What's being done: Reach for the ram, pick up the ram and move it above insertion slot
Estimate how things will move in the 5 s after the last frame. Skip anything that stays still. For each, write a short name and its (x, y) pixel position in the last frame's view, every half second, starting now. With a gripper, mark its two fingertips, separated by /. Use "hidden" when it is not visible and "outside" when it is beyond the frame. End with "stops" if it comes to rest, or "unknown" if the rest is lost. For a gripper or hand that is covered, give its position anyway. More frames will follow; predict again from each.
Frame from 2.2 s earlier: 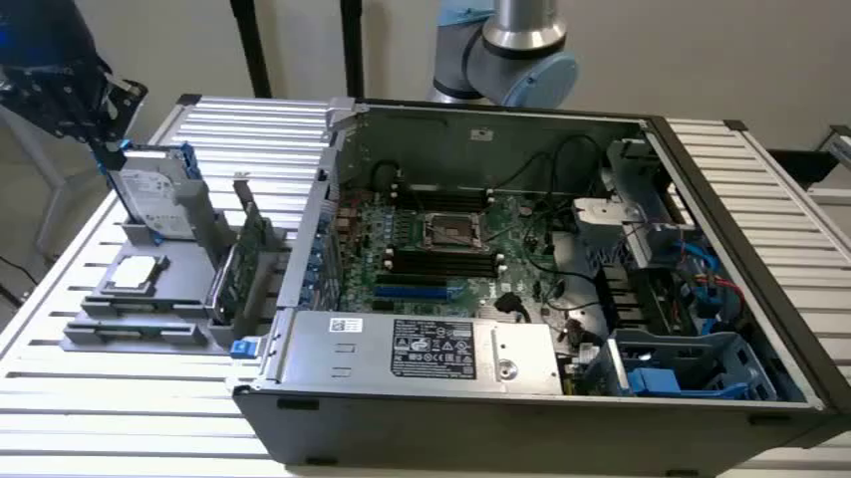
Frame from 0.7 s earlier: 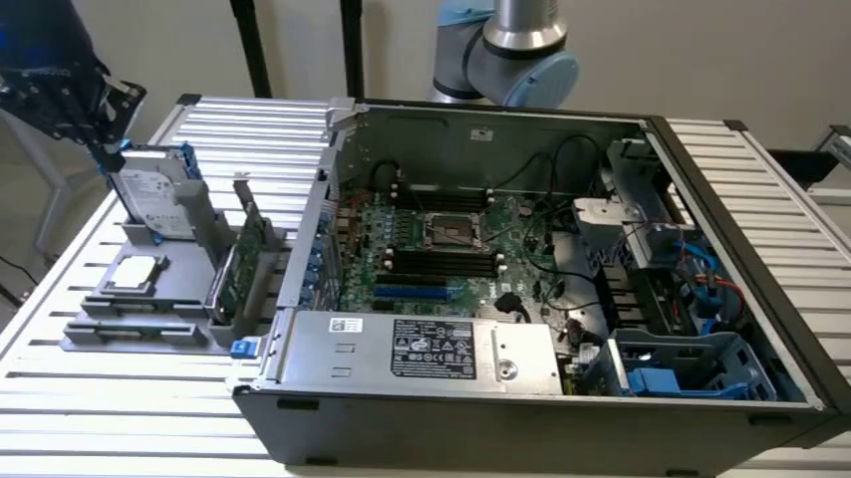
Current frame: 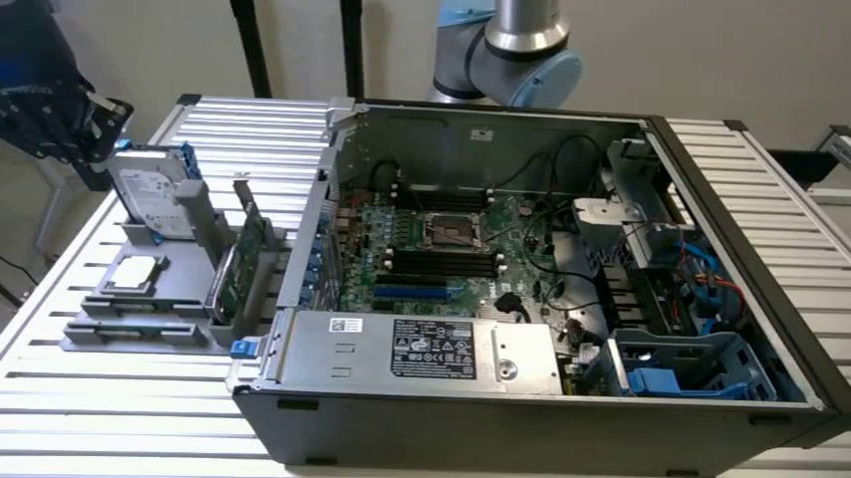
gripper: (104, 187)/(104, 187) (97, 201)/(97, 201) (96, 212)/(96, 212) (97, 221)/(96, 221) (95, 226)/(94, 226) stops

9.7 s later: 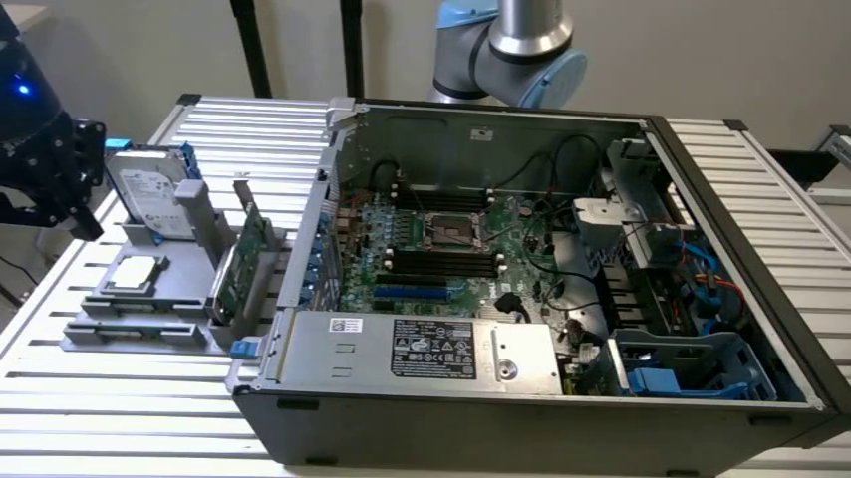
gripper: (92, 238)/(92, 238) (95, 239)/(94, 239) (96, 240)/(96, 241) (97, 241)/(96, 242) (97, 242)/(97, 242) (98, 241)/(97, 243) (102, 234)/(93, 250) (103, 232)/(91, 253) (106, 240)/(94, 261) (109, 248)/(98, 270) (112, 257)/(101, 278)

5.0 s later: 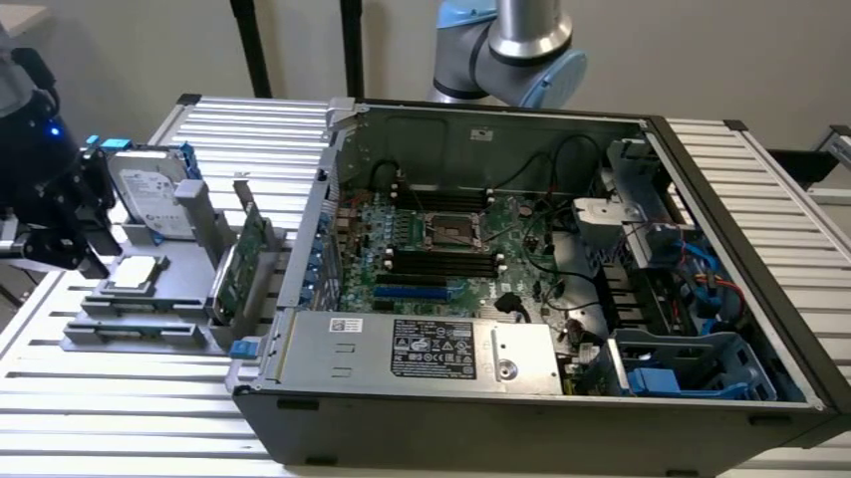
gripper: (112, 257)/(101, 278) (115, 265)/(104, 286) (117, 273)/(106, 295) (120, 280)/(109, 302) (123, 287)/(113, 309) (126, 293)/(116, 315) (130, 298)/(120, 320) (133, 303)/(123, 325) (136, 308)/(127, 330) (140, 313)/(130, 334) (142, 317)/(133, 339)

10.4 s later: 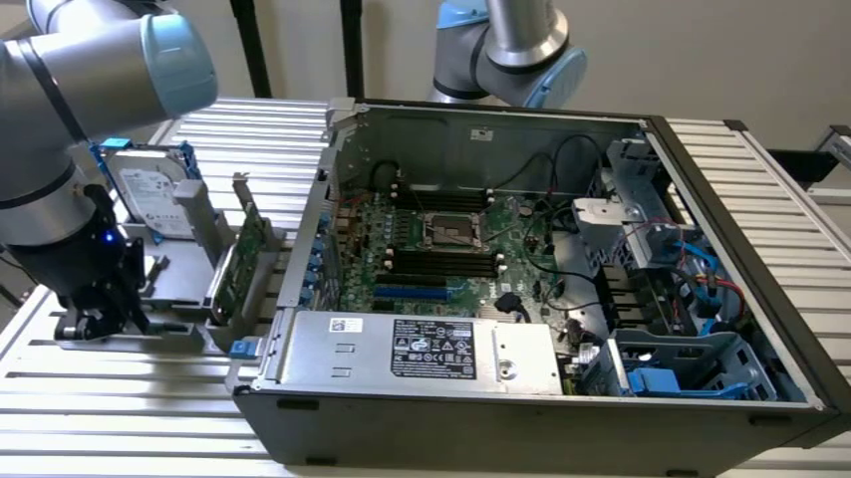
green RAM stick: (129, 329) (125, 325) (119, 316) (112, 306) (105, 294) (100, 281) (97, 267) (97, 250) (102, 233) (113, 220) (129, 212)
gripper: (139, 332)/(137, 335) (136, 329)/(135, 332) (131, 323)/(130, 326) (123, 311)/(121, 314) (113, 299)/(112, 302) (109, 285)/(107, 288) (110, 270)/(108, 273) (111, 253)/(109, 257) (114, 235)/(113, 238) (127, 220)/(125, 223) (152, 213)/(150, 216)

